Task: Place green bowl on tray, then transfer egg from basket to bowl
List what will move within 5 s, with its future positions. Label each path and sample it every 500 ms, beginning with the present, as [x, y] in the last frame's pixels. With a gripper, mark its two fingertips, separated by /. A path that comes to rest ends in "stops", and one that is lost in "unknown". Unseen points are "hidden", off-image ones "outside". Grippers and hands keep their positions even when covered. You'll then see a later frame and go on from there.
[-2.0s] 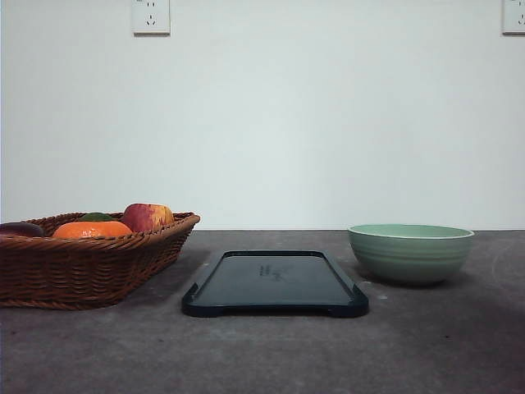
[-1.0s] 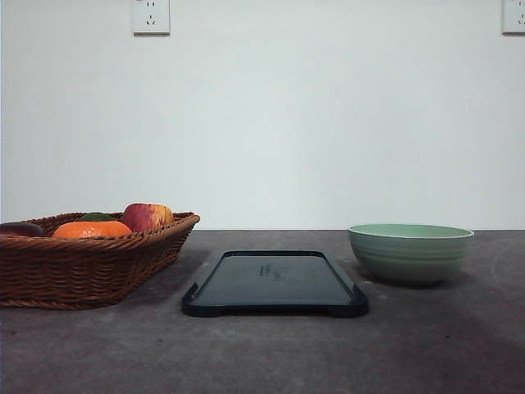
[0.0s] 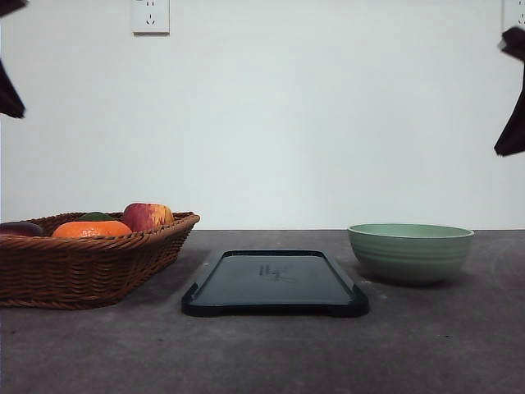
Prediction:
green bowl: [411, 253] [411, 253] [411, 253] [411, 253] [409, 233] [395, 199] [338, 219] [281, 240] [269, 247] stops
robot's left gripper: [30, 117]/[30, 117] [42, 134]/[60, 127] stops
robot's right gripper: [493, 158]/[493, 158] [472, 155]/[495, 164] [480, 163]/[507, 173] [459, 213]/[484, 220] [463, 246]/[463, 246] [426, 156]/[426, 156] [326, 158]/[326, 158] [309, 231]/[309, 231] [298, 234]/[313, 237] [304, 180]/[320, 184] [313, 144]/[329, 150]

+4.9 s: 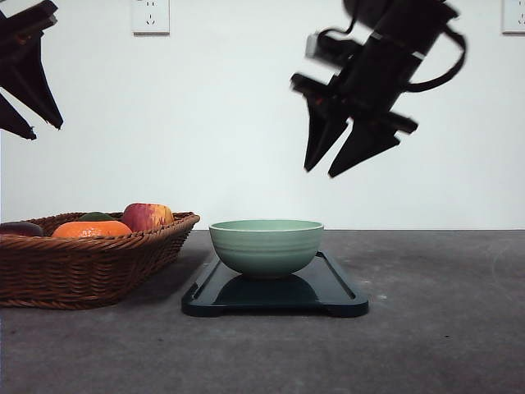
brown egg: hidden hidden hidden hidden hidden hidden hidden hidden hidden [175, 144] [243, 151]
robot's left gripper: [41, 134]/[60, 127] [41, 134]/[60, 127] [30, 139]/[58, 128] [66, 156]/[92, 147] [95, 221]/[119, 218] [93, 250]/[118, 248] [88, 254]/[113, 252] [91, 255]/[106, 254] [94, 215]/[109, 214] [180, 148]/[192, 143] [252, 138]/[264, 134]
robot's right gripper: [305, 171]/[321, 176] [360, 155]/[377, 161] [412, 147]/[430, 153] stops

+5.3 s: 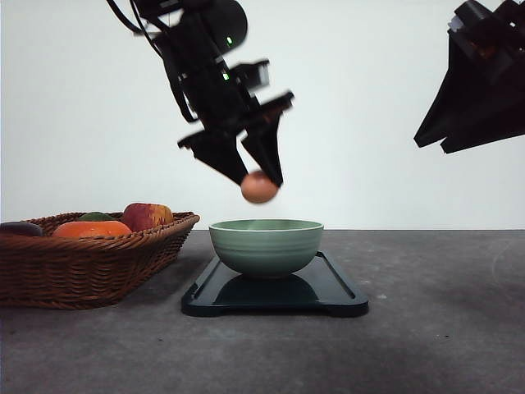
brown egg: [259, 187] [267, 232] hidden hidden hidden hidden hidden hidden hidden hidden hidden
robot's left gripper: [265, 185]/[278, 181] [276, 234]/[288, 233] [280, 253]/[292, 253] [280, 253]/[292, 253] [277, 253]/[296, 253] [272, 251]/[295, 251] [276, 190]/[298, 181] [230, 146]/[252, 136] [122, 149]/[147, 136] [32, 182]/[64, 168] [41, 179]/[41, 179]
robot's right gripper: [413, 144]/[432, 150] [413, 144]/[432, 150] [413, 144]/[432, 150] [413, 144]/[432, 150] [413, 144]/[432, 150] [413, 144]/[432, 150] [415, 148]/[433, 153] [418, 153]/[437, 158] [418, 153]/[436, 158] [414, 152]/[433, 158] [419, 151]/[420, 152]

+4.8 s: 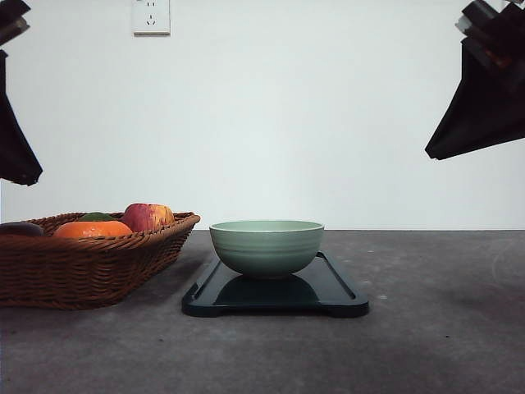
robot's left gripper: [41, 180]/[41, 180] [41, 179]/[41, 179] outside outside outside stops
robot's right gripper: [423, 157]/[425, 157] [415, 143]/[416, 144] [414, 143]/[416, 144] [414, 143]/[416, 144] [414, 143]/[416, 144] [426, 143]/[427, 144] outside outside stops

